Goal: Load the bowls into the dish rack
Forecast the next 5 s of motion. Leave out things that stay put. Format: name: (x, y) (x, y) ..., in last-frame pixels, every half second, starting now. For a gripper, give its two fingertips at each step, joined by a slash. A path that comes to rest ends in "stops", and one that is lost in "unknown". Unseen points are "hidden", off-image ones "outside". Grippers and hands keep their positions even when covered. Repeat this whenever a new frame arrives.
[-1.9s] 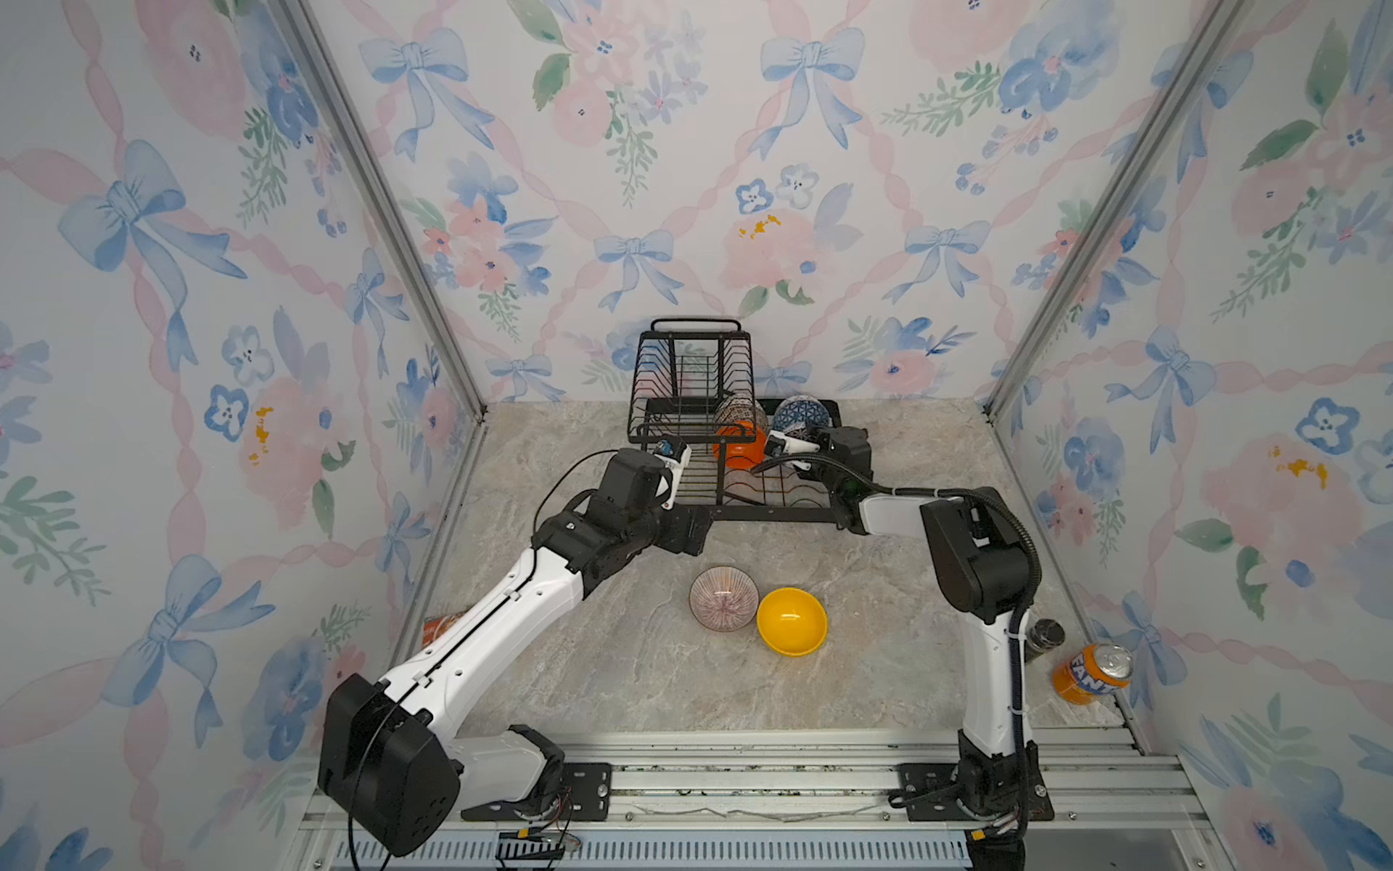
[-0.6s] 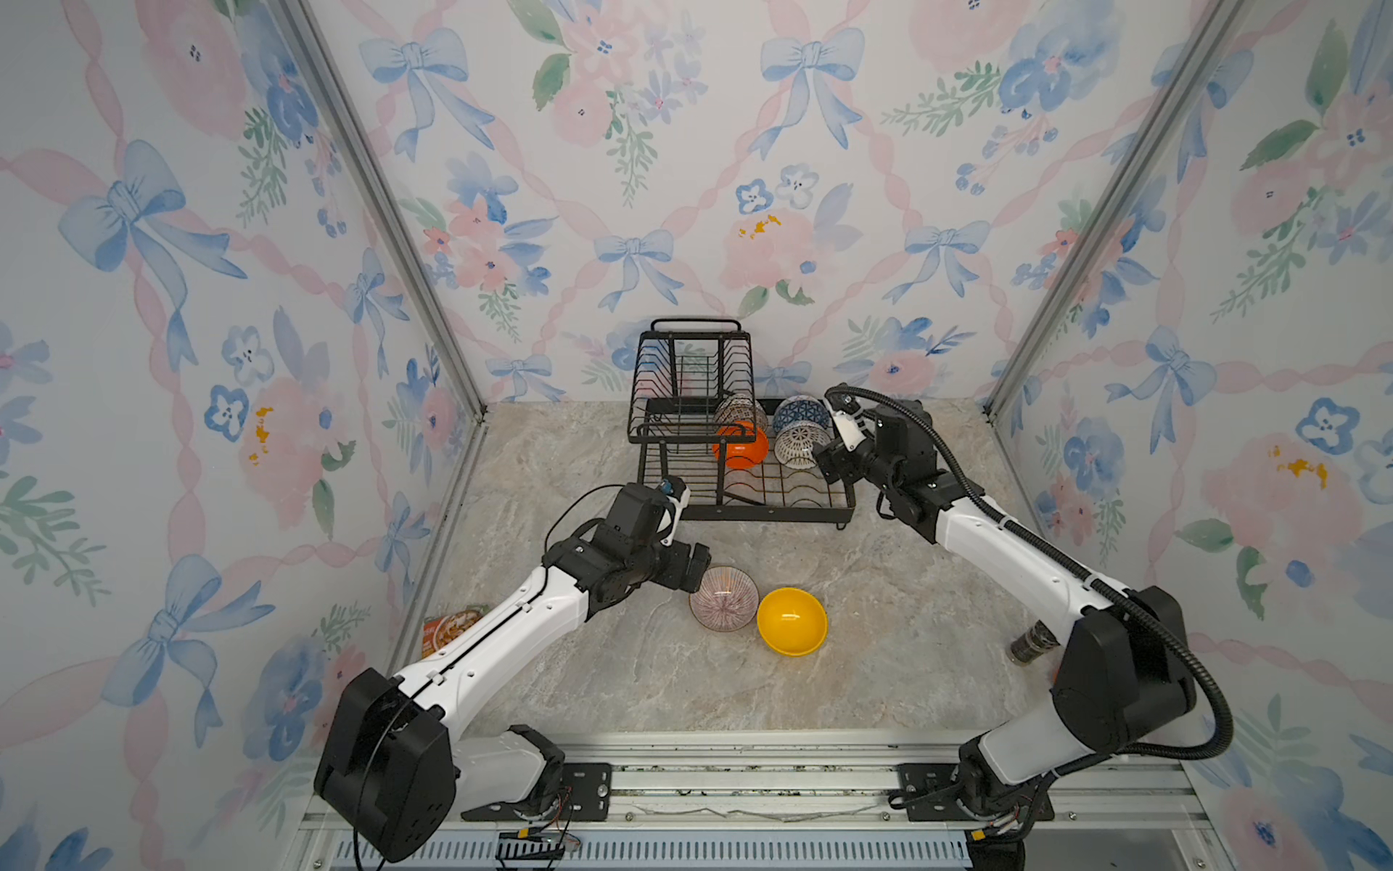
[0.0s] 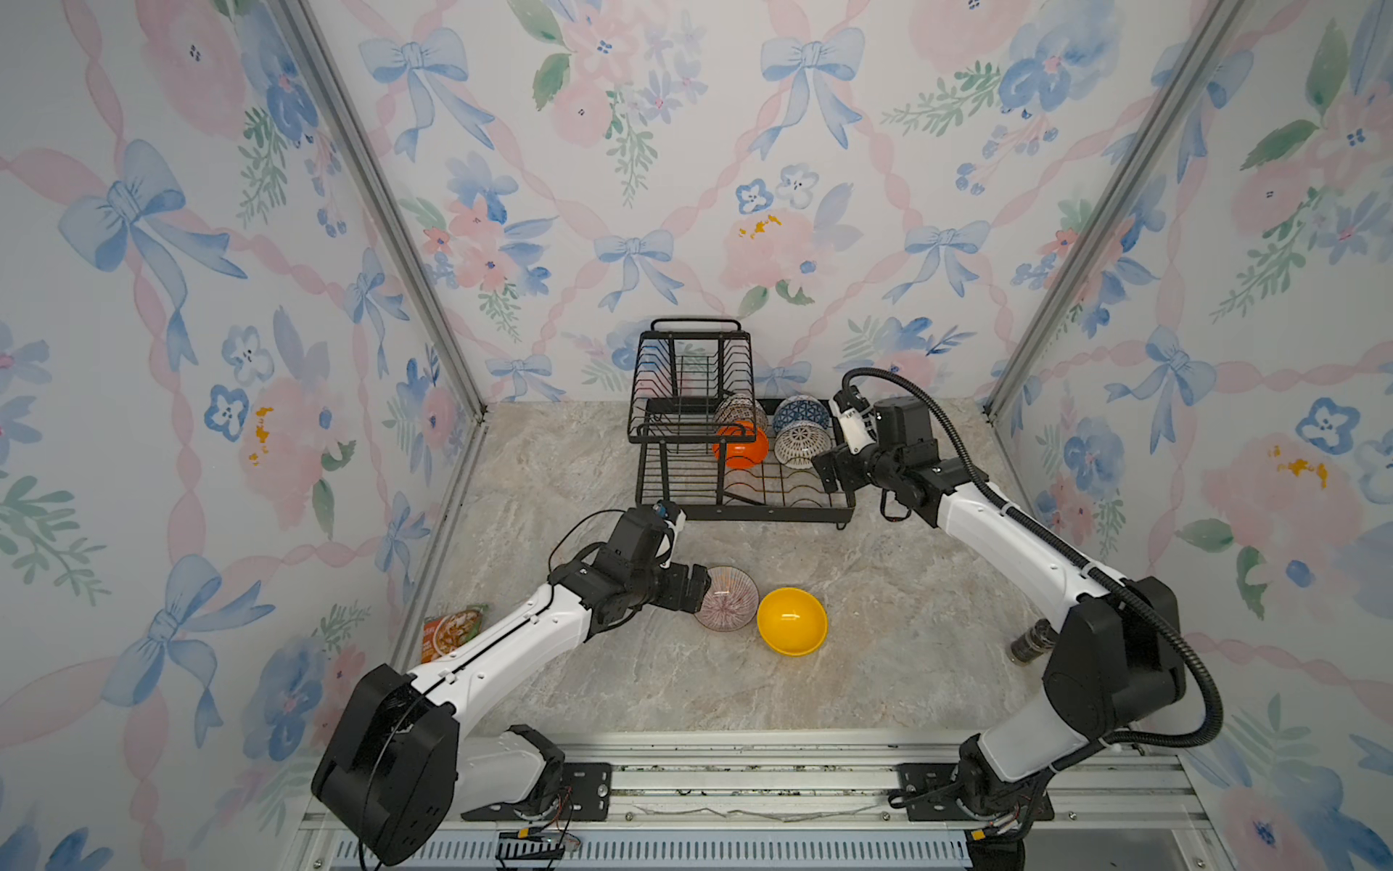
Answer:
pink striped bowl: (723, 597) (723, 597) (723, 597) (723, 597) (721, 601) (719, 605) (714, 606) (715, 578) (724, 546) (733, 527) (740, 516)
robot's left gripper: (659, 572)/(709, 584) (665, 592)/(714, 603) (674, 597)/(717, 607) (686, 603)/(716, 610) (695, 603)/(712, 607) (699, 604)/(705, 605) (687, 604)/(690, 604) (686, 576)/(689, 577) (699, 530)/(702, 531) (707, 509)/(709, 509) (713, 500)/(715, 501)
robot's right gripper: (815, 461)/(863, 439) (807, 474)/(853, 455) (807, 474)/(852, 454) (806, 474)/(851, 454) (807, 477)/(851, 457) (806, 480)/(850, 460) (804, 483)/(848, 461) (803, 481)/(848, 460) (807, 466)/(853, 446) (773, 487)/(813, 463) (755, 496)/(794, 472)

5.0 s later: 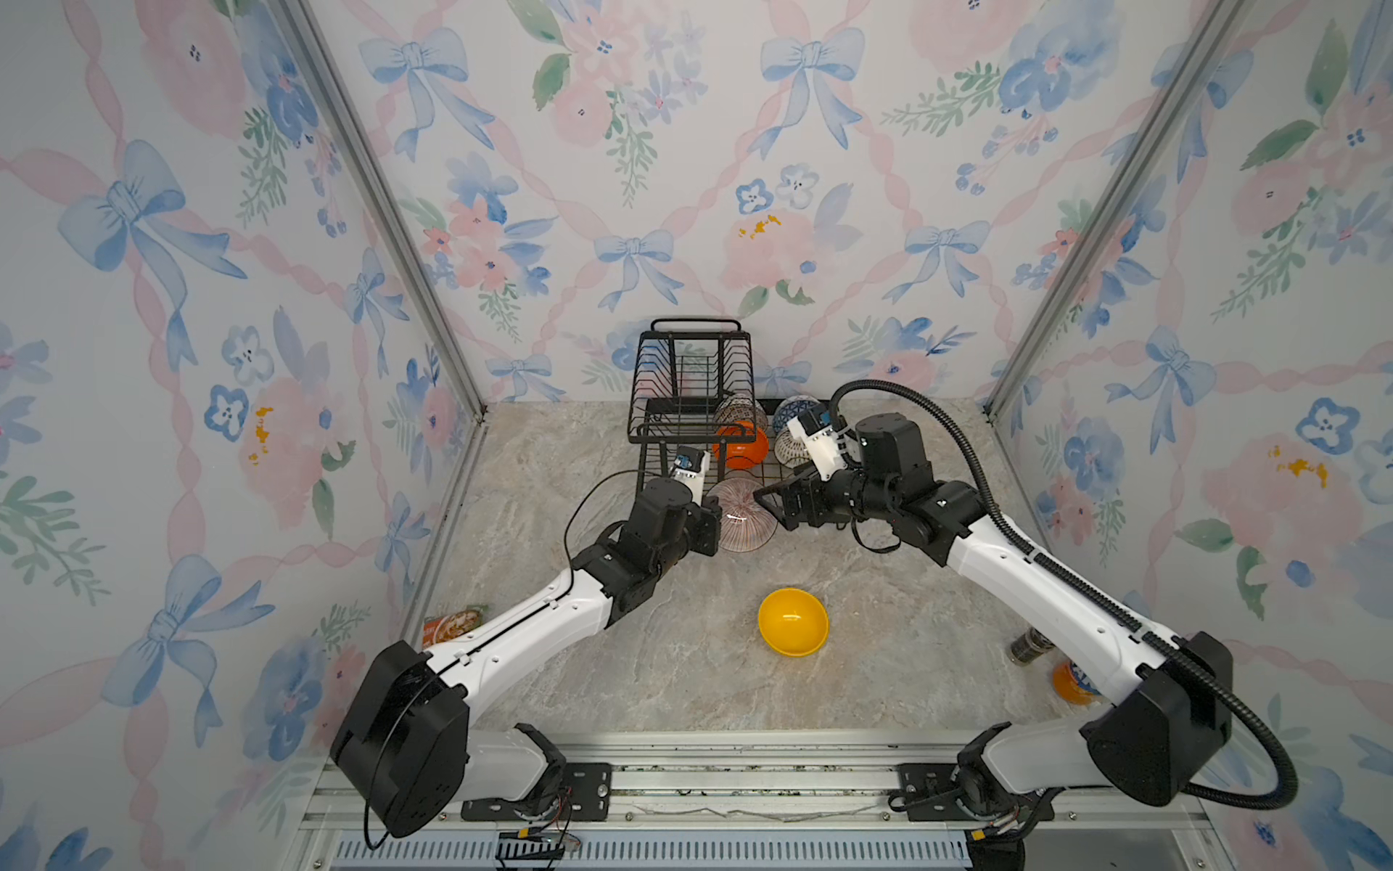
pink striped bowl: (740, 516) (742, 514) (747, 514) (749, 512) (752, 513) (760, 518) (780, 516) (784, 506) (775, 493) (765, 478) (757, 467)
robot's left gripper: (713, 500)/(715, 501) (718, 497)/(720, 498) (721, 498)/(723, 499) (723, 495)/(726, 495) (724, 495)/(727, 496) (719, 495)/(749, 508) (688, 492)/(741, 512) (676, 493)/(730, 511) stops
robot's right gripper: (755, 496)/(794, 472) (748, 501)/(784, 482) (753, 500)/(775, 489) (761, 498)/(770, 493) (764, 498)/(771, 494) (772, 503)/(778, 500) (795, 495)/(801, 492) (800, 486)/(805, 481) (790, 465)/(793, 459) (796, 458)/(798, 452) (795, 442)/(797, 437)

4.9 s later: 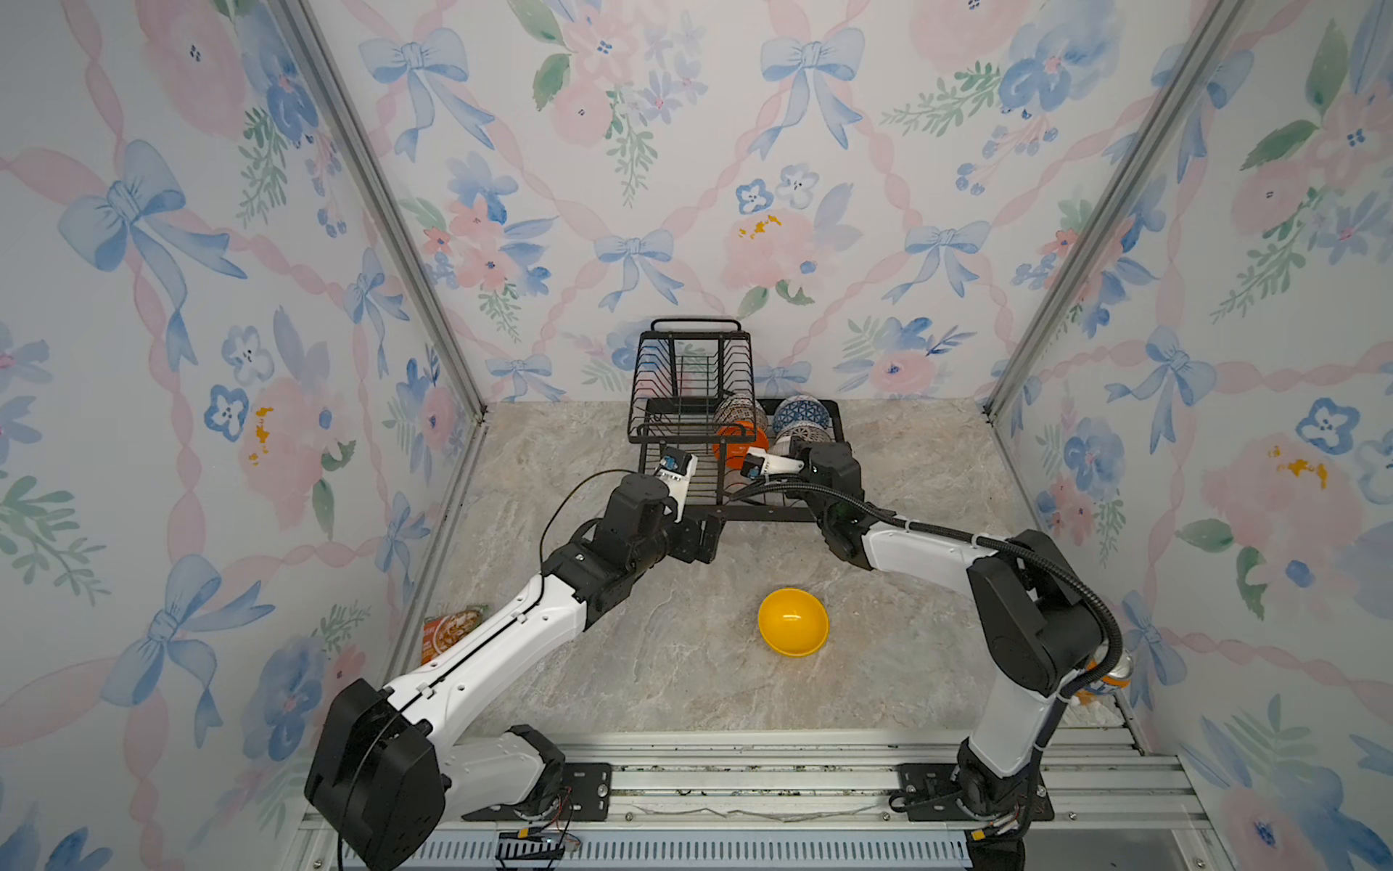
robot's right gripper: (795, 442)/(797, 437) (789, 429)/(790, 425) (780, 428)/(781, 423) (766, 427)/(768, 422) (762, 433)/(765, 429) (768, 439)/(770, 435) (761, 438)/(763, 433) (752, 445)/(755, 441) (750, 451)/(753, 447) stops

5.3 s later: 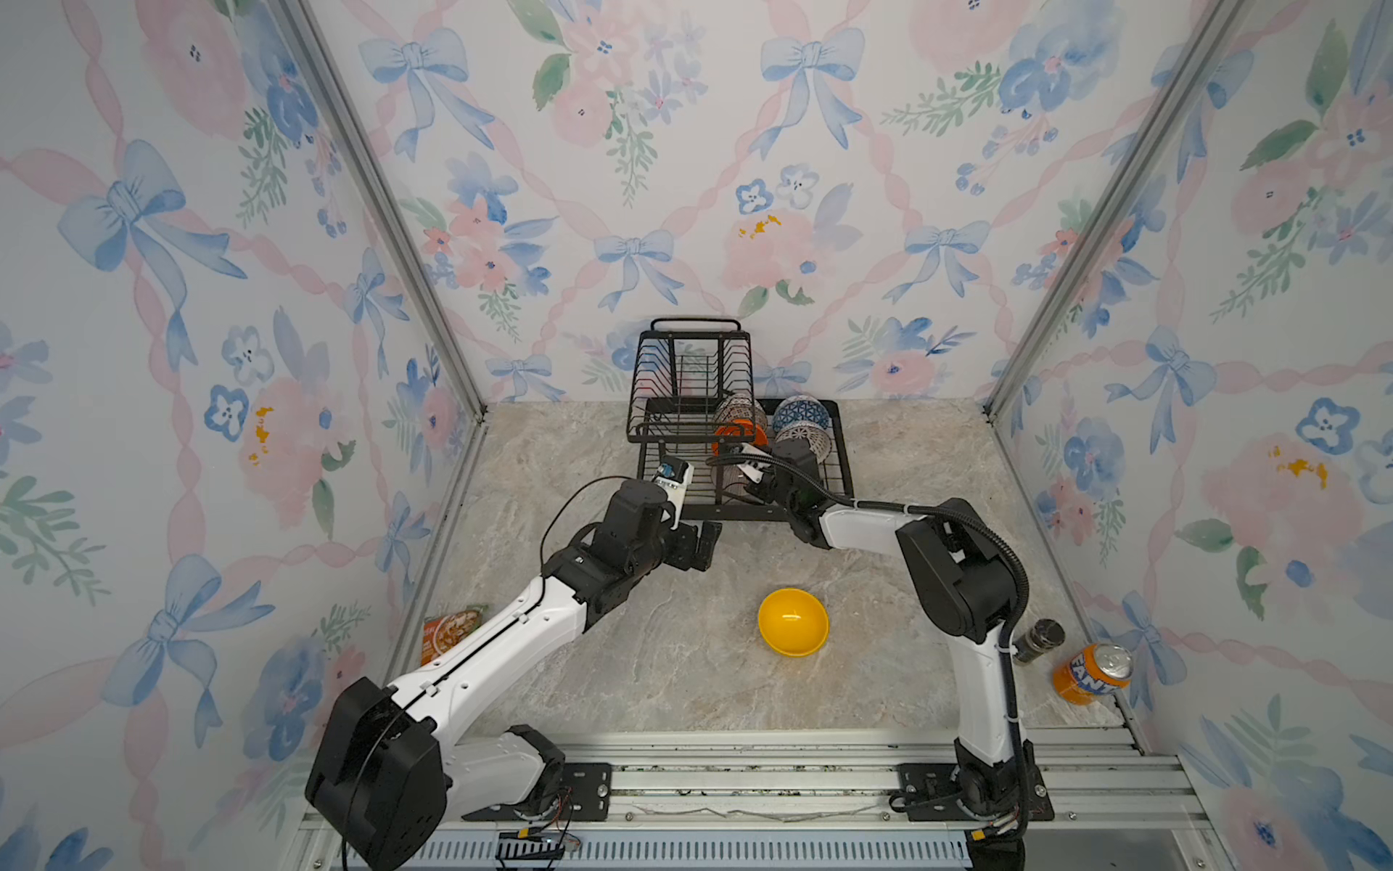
robot's left gripper: (667, 510)/(719, 528) (667, 510)/(719, 528) (668, 510)/(720, 528) (668, 510)/(719, 528) (667, 513)/(719, 531) (679, 526)/(730, 547) (706, 560)/(754, 586) (737, 585)/(783, 612) (755, 594)/(792, 615) (762, 607)/(783, 618) (770, 613)/(772, 614)
robot's right gripper: (749, 456)/(758, 444) (746, 461)/(767, 434) (750, 473)/(781, 433) (760, 474)/(788, 432) (773, 476)/(801, 432) (797, 474)/(840, 442) (812, 473)/(859, 449) stops

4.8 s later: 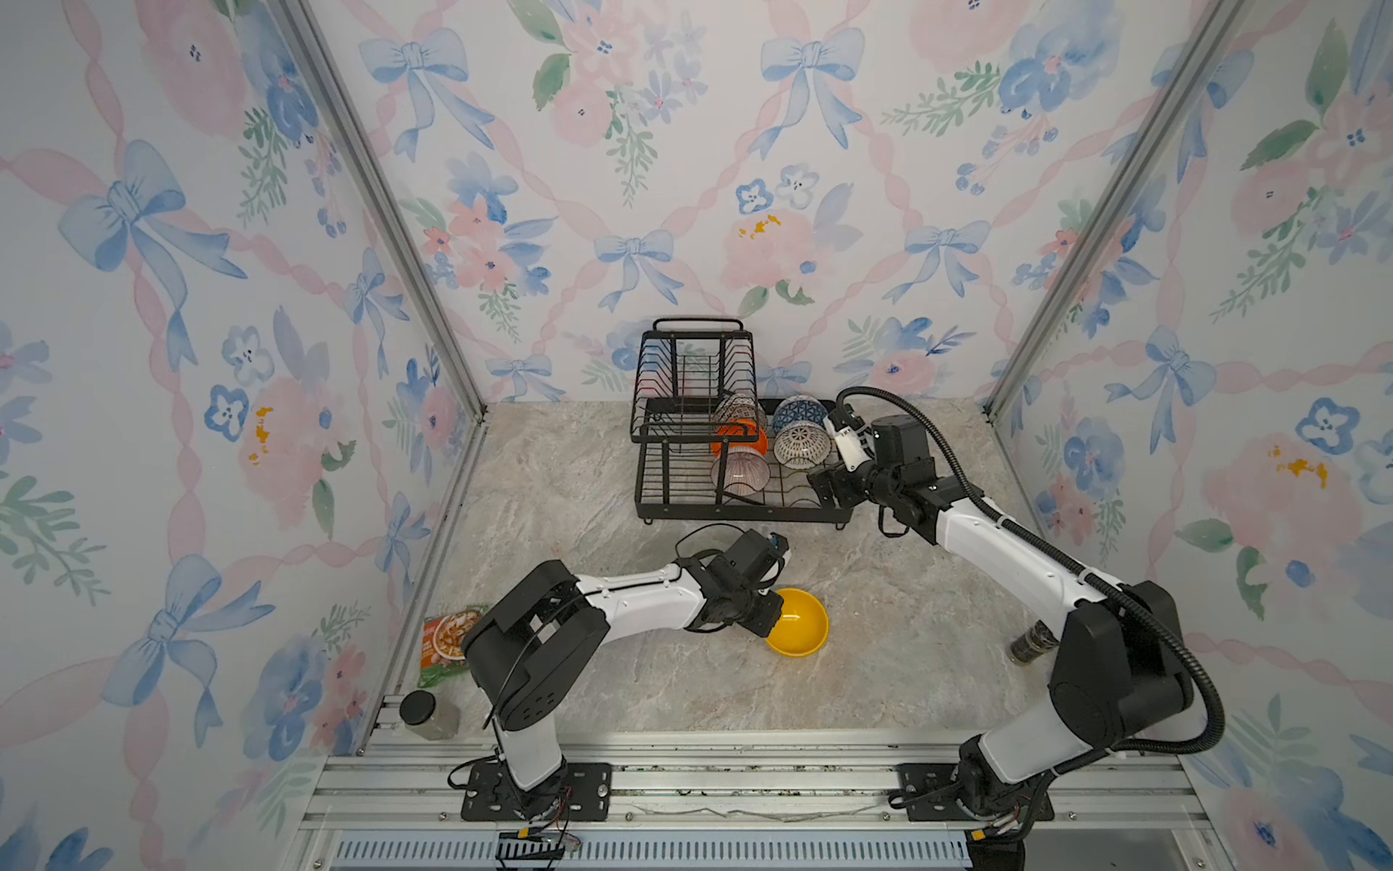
yellow bowl: (792, 621) (783, 613) (771, 568) (769, 519) (771, 492) (774, 493) (778, 497) (781, 500) (788, 496) (797, 482) (800, 469)
robot's left gripper: (765, 609)/(780, 617) (767, 609)/(769, 610) (747, 549)/(749, 549) (741, 499)/(743, 500) (747, 474)/(749, 474) (751, 475)/(753, 476) (756, 480)/(758, 481) (759, 481)/(763, 483) (739, 483)/(784, 505) (703, 488)/(755, 510) (681, 508)/(733, 528)
robot's right gripper: (811, 477)/(857, 454) (810, 478)/(856, 454) (814, 474)/(862, 452) (829, 460)/(878, 434) (788, 486)/(832, 457) (777, 490)/(817, 476) (782, 481)/(805, 475) (790, 487)/(801, 483) (801, 485)/(805, 484) (813, 472)/(817, 470) (822, 445)/(826, 442)

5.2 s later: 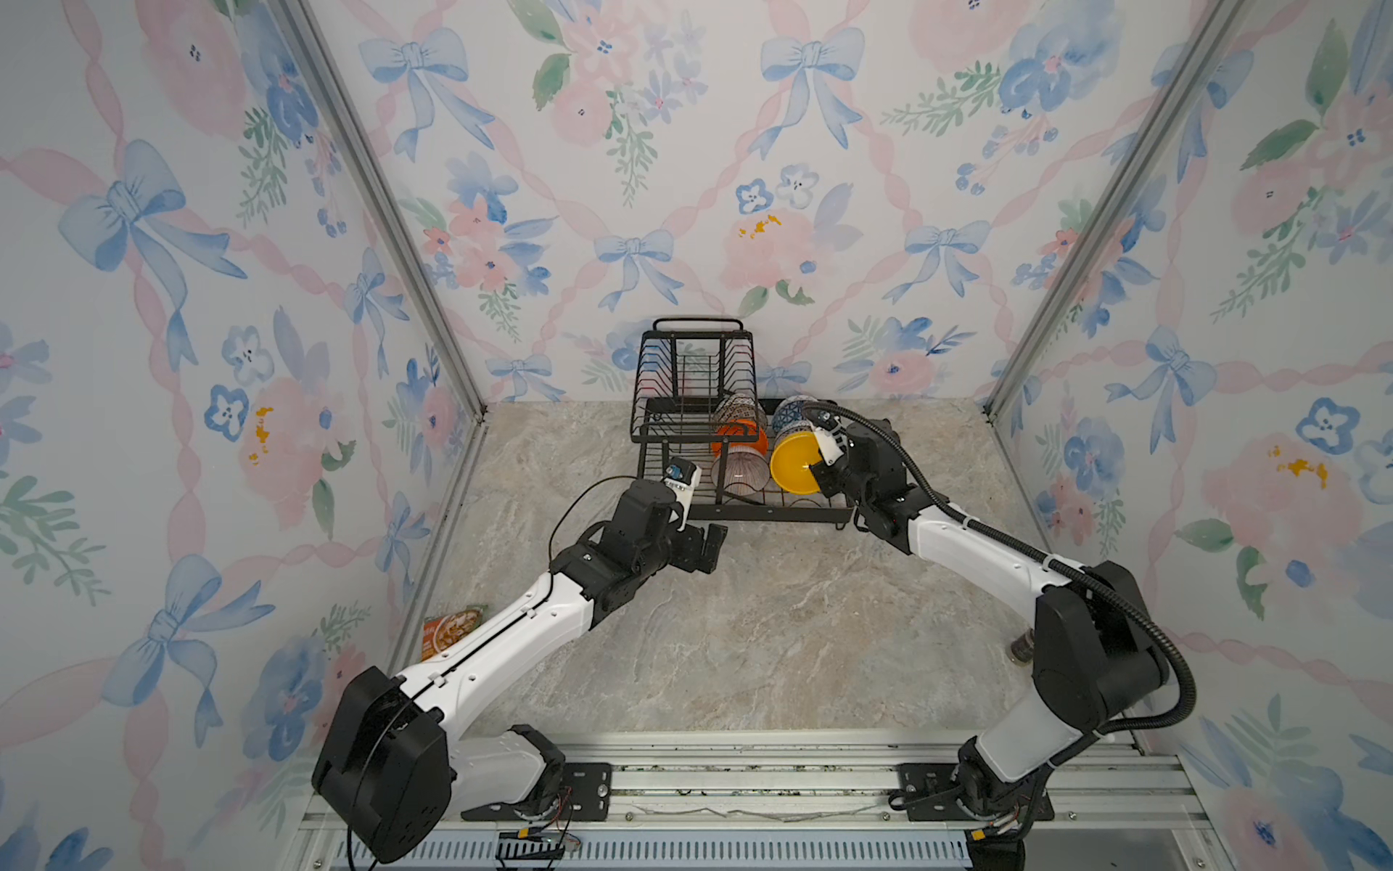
robot's left gripper: (673, 513)/(725, 532) (664, 522)/(716, 539) (661, 524)/(712, 541) (660, 526)/(711, 542) stops
robot's right gripper: (824, 443)/(828, 441) (828, 438)/(832, 436) (827, 433)/(830, 430) (825, 439)/(828, 436) (821, 443)/(823, 440) (815, 443)/(817, 440) (815, 449)/(816, 446) (813, 459)/(815, 455) (812, 462)/(814, 459) (810, 466)/(815, 458) (806, 475)/(815, 459)

